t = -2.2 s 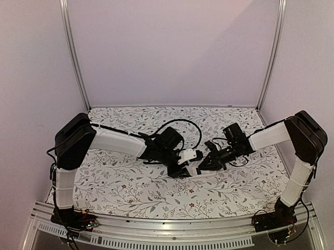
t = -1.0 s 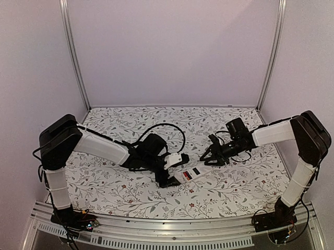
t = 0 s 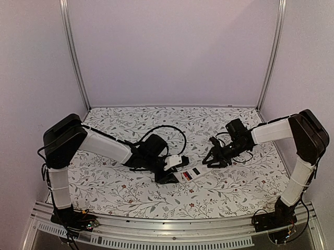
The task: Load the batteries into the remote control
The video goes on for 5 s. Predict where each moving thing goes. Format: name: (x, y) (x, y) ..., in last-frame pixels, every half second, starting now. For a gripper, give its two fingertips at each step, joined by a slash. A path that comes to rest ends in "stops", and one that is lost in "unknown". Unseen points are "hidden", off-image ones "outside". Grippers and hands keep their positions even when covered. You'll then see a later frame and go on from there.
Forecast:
white battery cover: (178, 177) (177, 173) (176, 168) (179, 167) (184, 170) (185, 171) stops
robot's left gripper: (176, 172)/(177, 181) (170, 170)/(171, 179) (174, 164)/(177, 173) (178, 164)/(180, 173) (183, 167)/(185, 175) (183, 169)/(185, 178) stops
robot's right gripper: (203, 163)/(208, 166) (205, 158)/(211, 163) (206, 159)/(213, 164) (205, 167)/(212, 170) (206, 171)/(212, 174) (207, 170)/(213, 174) (207, 164)/(211, 167) (201, 161)/(204, 163) (193, 166)/(194, 167) (194, 173)/(195, 173) (194, 173)/(195, 173)

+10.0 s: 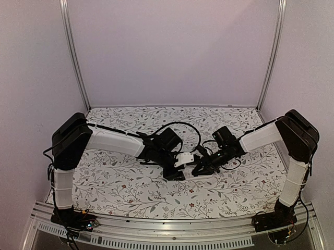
robot's left gripper: (183, 169)/(184, 179) (183, 169)/(184, 180) (184, 169)/(184, 180) (184, 168)/(185, 182) (175, 160)/(179, 180) (159, 143)/(173, 157) (158, 141)/(174, 150) (155, 141)/(172, 148) (169, 160)/(180, 162) (176, 168)/(184, 169) (178, 171)/(185, 172)
robot's right gripper: (193, 174)/(194, 174) (190, 172)/(191, 173) (186, 173)/(186, 174) (184, 174)/(185, 175) (184, 175)/(185, 175) (187, 175)/(187, 175) (189, 175)/(190, 176) (192, 159)/(195, 162) (212, 165)/(217, 167) (213, 171)/(218, 173) (212, 172)/(217, 174)

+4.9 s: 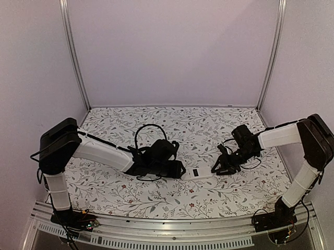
white remote control with red face: (197, 173) (197, 173) (197, 173) (197, 173) (197, 173) (197, 173) (196, 173) (194, 173) (194, 173) (196, 161) (200, 145)
robot's left gripper: (178, 171)/(185, 171) (178, 173)/(185, 174) (180, 173)/(185, 174) (181, 174)/(186, 174) (182, 174)/(186, 174) (183, 174)/(186, 174) (178, 173)/(185, 174) (177, 156)/(189, 171) (188, 165)/(193, 179) (192, 169)/(195, 179) (198, 148)/(201, 157)
robot's right gripper: (212, 171)/(217, 174) (211, 171)/(216, 174) (210, 171)/(214, 173) (210, 172)/(213, 174) (210, 173)/(212, 174) (210, 173)/(212, 174) (209, 172)/(211, 174) (207, 170)/(211, 172) (217, 152)/(223, 157) (225, 142)/(234, 147) (227, 122)/(235, 128)

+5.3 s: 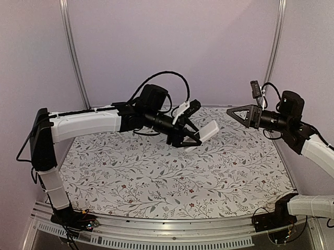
white remote control with red face: (201, 136) (201, 139) (201, 138) (199, 138) (198, 139) (198, 142) (198, 143) (200, 143) (180, 151) (172, 154) (172, 156)
robot's left gripper: (200, 135)/(201, 144) (201, 137)/(199, 145) (201, 135)/(199, 143) (198, 135)/(198, 143) (183, 119)/(190, 128) (193, 136)/(199, 144) (196, 136)/(202, 143) (199, 139)/(202, 142) (178, 149)/(180, 150) (171, 150)/(173, 149) (170, 153)/(172, 152)
robot's right gripper: (228, 112)/(230, 112) (212, 128)/(210, 122) (206, 129)/(205, 125) (203, 129)/(203, 126) (199, 128)/(204, 129) (198, 132)/(205, 135) (198, 132)/(206, 135) (199, 132)/(207, 136) (208, 125)/(219, 133) (206, 135)/(217, 142) (204, 138)/(215, 145)

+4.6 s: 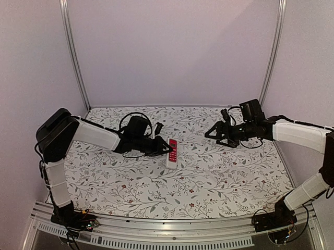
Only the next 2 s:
robot's left gripper: (170, 151)/(172, 150) (169, 154)/(172, 153) (163, 156)/(171, 153) (147, 140)/(163, 140) (115, 139)/(134, 139)
robot's right gripper: (205, 136)/(217, 142) (203, 138)/(215, 145) (203, 139)/(215, 146) (204, 140)/(216, 145) (216, 150)/(229, 152)

